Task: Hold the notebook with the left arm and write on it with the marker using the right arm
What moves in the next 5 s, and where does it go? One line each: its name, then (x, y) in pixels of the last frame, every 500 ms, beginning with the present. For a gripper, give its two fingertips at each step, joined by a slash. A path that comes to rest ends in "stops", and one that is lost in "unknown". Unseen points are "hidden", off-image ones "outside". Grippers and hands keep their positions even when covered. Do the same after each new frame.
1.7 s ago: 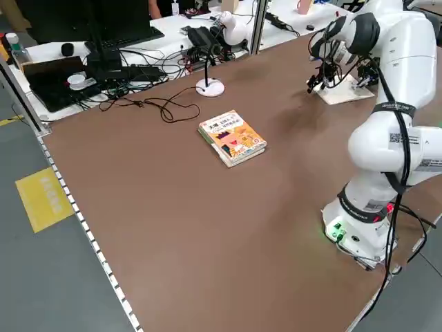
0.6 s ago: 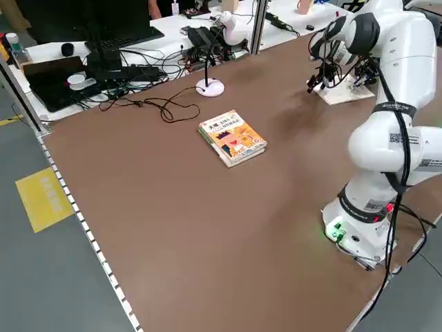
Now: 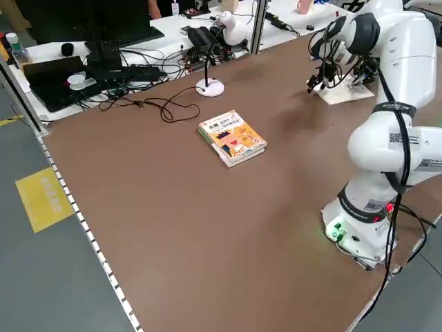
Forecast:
marker pen: (357, 80) (357, 80) (356, 79) (356, 79) (356, 79) (355, 80) (355, 80) (355, 81) (355, 81) (356, 78) (358, 70)
right gripper: (355, 85)/(353, 81) (355, 84)/(353, 80) (354, 84)/(352, 80) (354, 84)/(352, 80) (353, 84)/(351, 80) (353, 85)/(351, 80) (353, 85)/(351, 81) (353, 86)/(351, 82) (353, 86)/(351, 82) (354, 83)/(352, 79) (357, 75)/(355, 71)

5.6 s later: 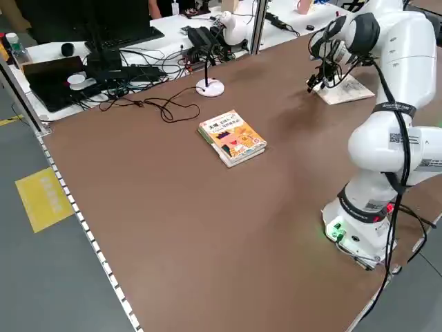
marker pen: (360, 62) hidden hidden hidden hidden hidden (370, 46) (370, 49) (368, 53) (367, 58) (367, 58)
left gripper: (309, 92)/(322, 89) (308, 91)/(322, 88) (307, 88)/(321, 84) (302, 74)/(316, 71) (295, 60)/(309, 56) (280, 43)/(296, 40) (266, 29)/(284, 26) (254, 23)/(274, 21) (244, 18)/(268, 16) (239, 14)/(265, 12) (242, 13)/(266, 11)
right gripper: (360, 65)/(358, 62) (362, 60)/(359, 56) (364, 55)/(361, 51) (367, 52)/(364, 49) (369, 50)/(366, 47) (369, 50)/(366, 47) (369, 51)/(367, 48) (368, 52)/(366, 49) (368, 53)/(366, 50) (367, 53)/(365, 50) (367, 52)/(363, 47)

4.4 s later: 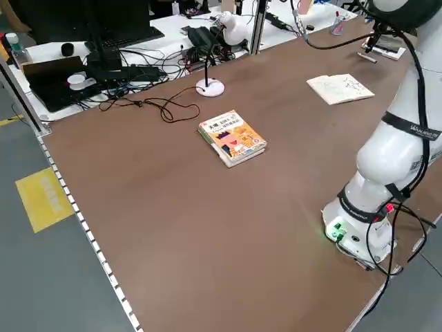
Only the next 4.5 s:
left gripper: (238, 15)/(264, 12) (241, 13)/(266, 11) (246, 14)/(269, 11) (251, 16)/(274, 13) (253, 18)/(276, 15) stops

